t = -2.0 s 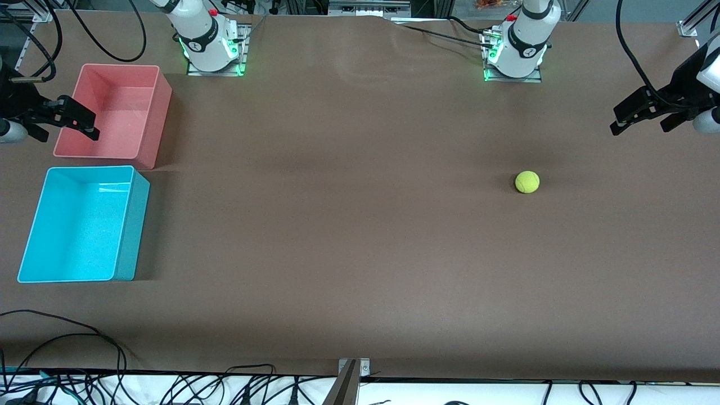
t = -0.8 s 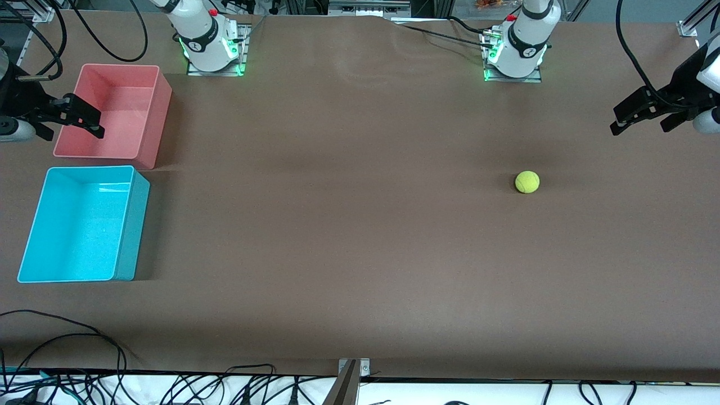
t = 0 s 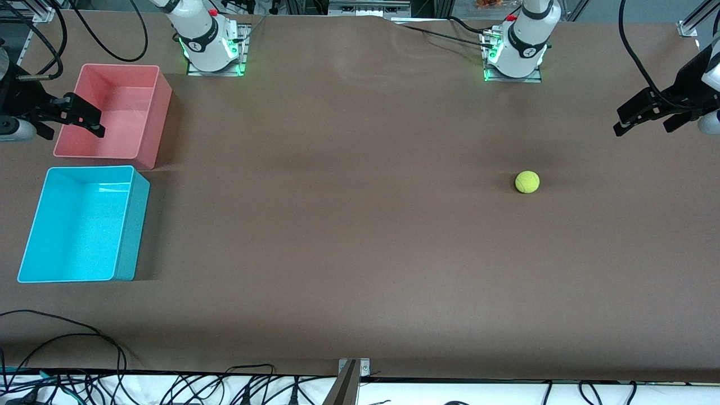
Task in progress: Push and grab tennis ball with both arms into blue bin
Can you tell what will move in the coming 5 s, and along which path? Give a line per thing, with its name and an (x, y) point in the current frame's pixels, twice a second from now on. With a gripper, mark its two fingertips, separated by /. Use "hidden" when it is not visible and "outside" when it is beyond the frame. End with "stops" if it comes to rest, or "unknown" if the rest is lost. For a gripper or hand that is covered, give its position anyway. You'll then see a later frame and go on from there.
right gripper: (618, 136)/(668, 132) (616, 138)/(667, 135) (601, 152)/(649, 147) (577, 161)/(620, 157) (559, 164)/(597, 162) (551, 164)/(585, 164) (557, 161)/(586, 169) (559, 162)/(585, 171) (559, 168)/(584, 175) (558, 172)/(581, 178) (557, 173)/(579, 180)

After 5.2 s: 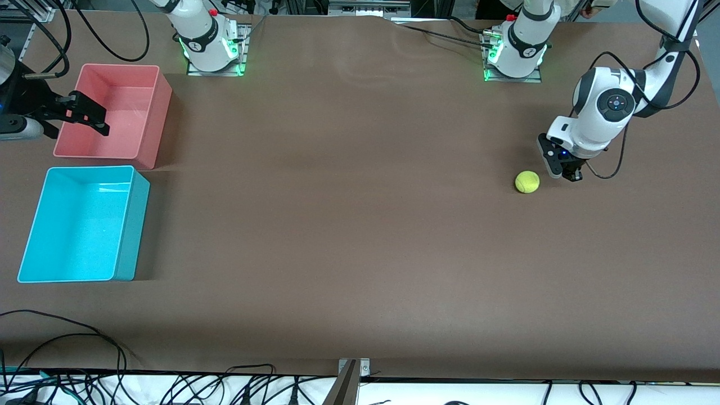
yellow tennis ball: (528, 182) (528, 182) (528, 182) (528, 182) (528, 182) (528, 182) (528, 182) (517, 181) (489, 177) (428, 162) (378, 148)
left gripper: (107, 135)/(56, 138) (107, 135)/(56, 138) (107, 135)/(56, 138) (107, 134)/(57, 138) (108, 134)/(57, 137) (108, 134)/(57, 137) (108, 134)/(57, 137) (108, 134)/(57, 137) (108, 134)/(57, 137) (115, 129)/(65, 133) (150, 110)/(109, 121)
right gripper: (557, 173)/(578, 181) (557, 175)/(578, 183) (556, 177)/(577, 184) (555, 178)/(576, 186) (555, 179)/(575, 187) (555, 179)/(575, 187) (550, 180)/(571, 187) (533, 184)/(554, 192) (511, 191)/(532, 197) (498, 194)/(519, 199) (498, 194)/(519, 199)

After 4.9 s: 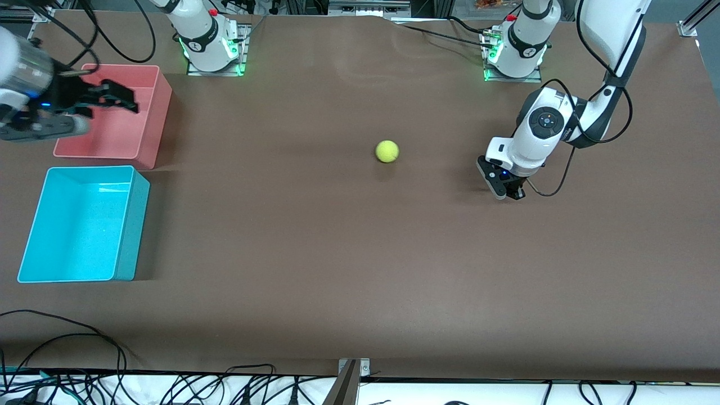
yellow tennis ball: (387, 151) (346, 141) (316, 132) (295, 127) (292, 126) (295, 128) (297, 129) (301, 129) stops
left gripper: (137, 111)/(92, 117) (192, 104)/(164, 133) (233, 110)/(207, 136) (260, 117)/(239, 138) (283, 120)/(264, 141) (301, 120)/(283, 140) (307, 121)/(290, 140) (311, 121)/(295, 140) (314, 121)/(300, 139) (316, 123)/(304, 140) (316, 124)/(305, 143)
right gripper: (498, 194)/(519, 199) (498, 194)/(519, 199) (498, 194)/(519, 199) (500, 195)/(520, 200) (511, 194)/(532, 200) (533, 185)/(555, 193) (553, 165)/(580, 181) (569, 141)/(605, 166) (586, 109)/(637, 128) (591, 90)/(647, 100) (586, 93)/(641, 97)

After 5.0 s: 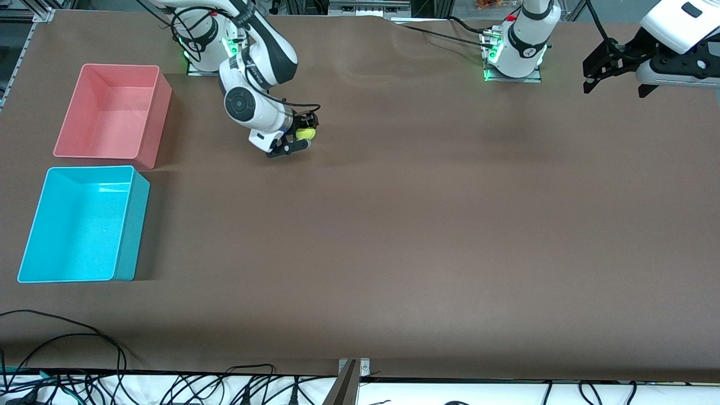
yellow tennis ball: (305, 133) (265, 142) (184, 164) (110, 183) (92, 192) (108, 192) (115, 190) stops
left gripper: (317, 124)/(306, 143) (281, 128)/(278, 153) (204, 148)/(202, 177) (127, 169)/(121, 195) (105, 179)/(92, 201) (118, 184)/(96, 202) (121, 183)/(96, 201) (112, 181)/(86, 201) (101, 177)/(72, 199) (131, 175)/(99, 203) (112, 145)/(64, 150)
right gripper: (586, 93)/(641, 97) (586, 96)/(641, 98) (595, 105)/(646, 106) (586, 105)/(636, 108) (588, 105)/(639, 107) (592, 117)/(642, 119) (594, 124)/(647, 124) (590, 124)/(644, 122) stops

